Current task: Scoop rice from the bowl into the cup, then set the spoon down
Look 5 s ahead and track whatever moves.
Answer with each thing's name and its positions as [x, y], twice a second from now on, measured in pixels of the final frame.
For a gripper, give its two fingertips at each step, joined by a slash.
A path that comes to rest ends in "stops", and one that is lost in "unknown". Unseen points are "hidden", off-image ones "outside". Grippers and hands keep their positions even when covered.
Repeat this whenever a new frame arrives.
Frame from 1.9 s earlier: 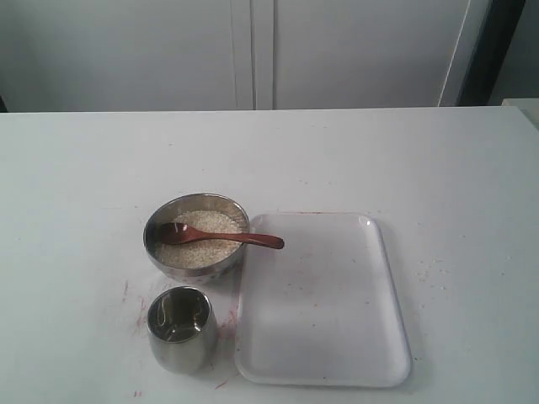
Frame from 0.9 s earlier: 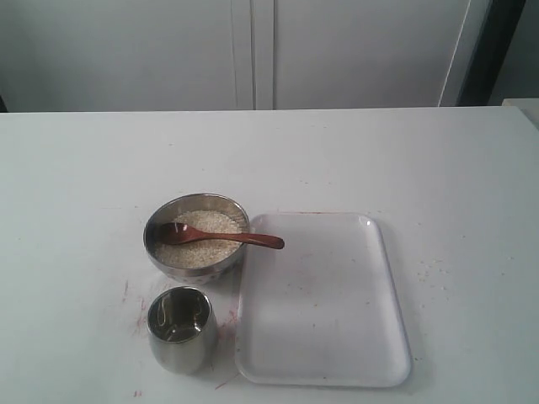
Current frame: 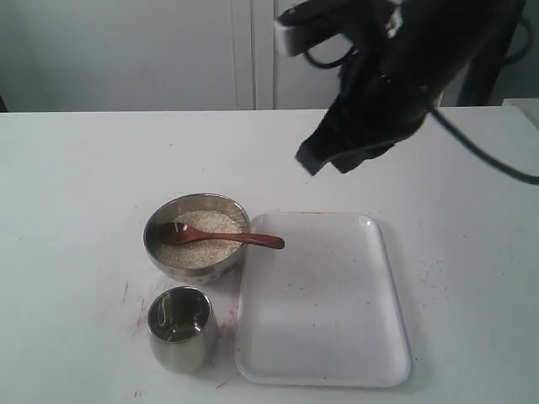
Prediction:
robot's right gripper: [336, 168]/[336, 168] [271, 229]/[271, 229] [252, 248]/[270, 213] [254, 251]/[262, 211] [251, 274]/[257, 231] [260, 274]/[263, 232] [260, 268]/[264, 230] [260, 266]/[263, 233] [260, 264]/[263, 235] [259, 260]/[261, 237] [257, 258]/[259, 236]

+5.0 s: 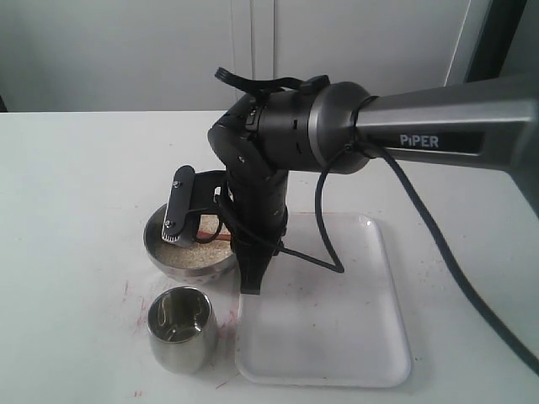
brown wooden spoon: [221, 237] [221, 223] [222, 210] [228, 196] [253, 182] [253, 182] [243, 187] [241, 190] hidden hidden hidden
robot's right gripper: [257, 258]/[259, 236] [258, 249]/[259, 235] [275, 220]/[282, 204] [290, 208]/[294, 188] [284, 179]/[279, 163] [289, 177]/[283, 163] [275, 180]/[271, 166] [276, 190]/[272, 176] [277, 202]/[273, 188] [281, 222]/[278, 208] [278, 243]/[280, 228]

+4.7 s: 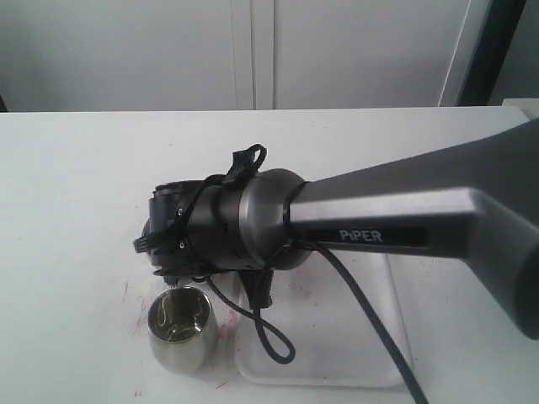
brown wooden spoon: hidden hidden [243, 183] [233, 212] [218, 258] hidden hidden hidden hidden [255, 277] [251, 271]
robot's right gripper: [274, 236]/[272, 221] [282, 243]/[288, 229] [274, 229]/[280, 215] [294, 195]/[299, 179] [244, 269]/[251, 246] [285, 372]/[294, 345] [323, 351]/[328, 326] [309, 322]/[310, 300] [305, 292]/[305, 271] [302, 278]/[300, 257] [301, 270]/[296, 250]

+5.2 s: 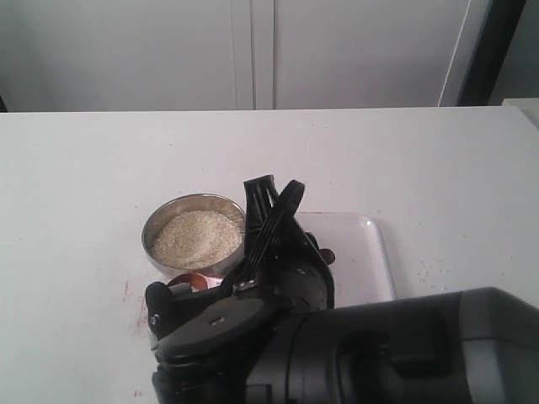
brown wooden spoon: [250, 271] [245, 262] [243, 254] [236, 234] [231, 225] [224, 214] [248, 236] [311, 296] [351, 326] [334, 295] [309, 269]
robot's right gripper: [301, 269]/[295, 249] [296, 253]/[289, 235] [292, 237]/[282, 220] [281, 211]/[269, 195] [275, 197]/[262, 182] [268, 184]/[255, 169] [268, 191]/[256, 175] [332, 287]/[345, 269] outside/[381, 397] [337, 309]/[358, 309] [310, 329]/[326, 327]

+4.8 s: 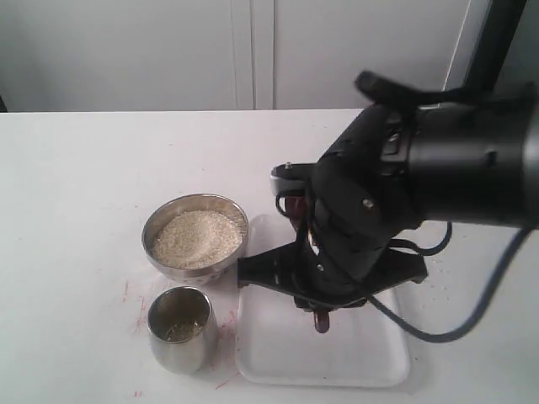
brown wooden spoon: [307, 263] [312, 279] [317, 290] [319, 284] [313, 286] stops
robot's right gripper: [307, 302]/[325, 302] [316, 319]/[333, 318] [312, 329]/[329, 329] [321, 321]/[337, 321] [308, 314]/[332, 314] [319, 296]/[341, 291] [350, 316]/[351, 316] [388, 312]/[388, 312] [380, 305]/[380, 305] [392, 163]/[392, 163] outside

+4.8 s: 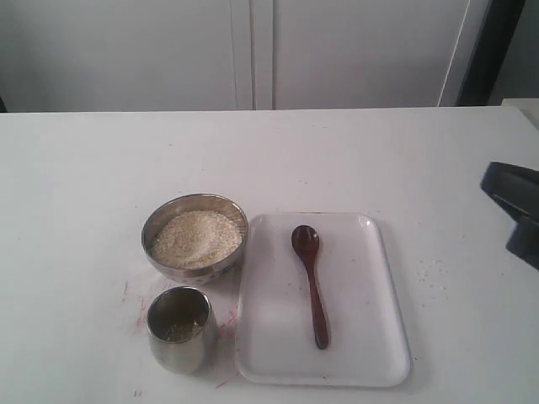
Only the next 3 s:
robot's right gripper: [490, 178]/[490, 178] outside outside outside outside outside outside

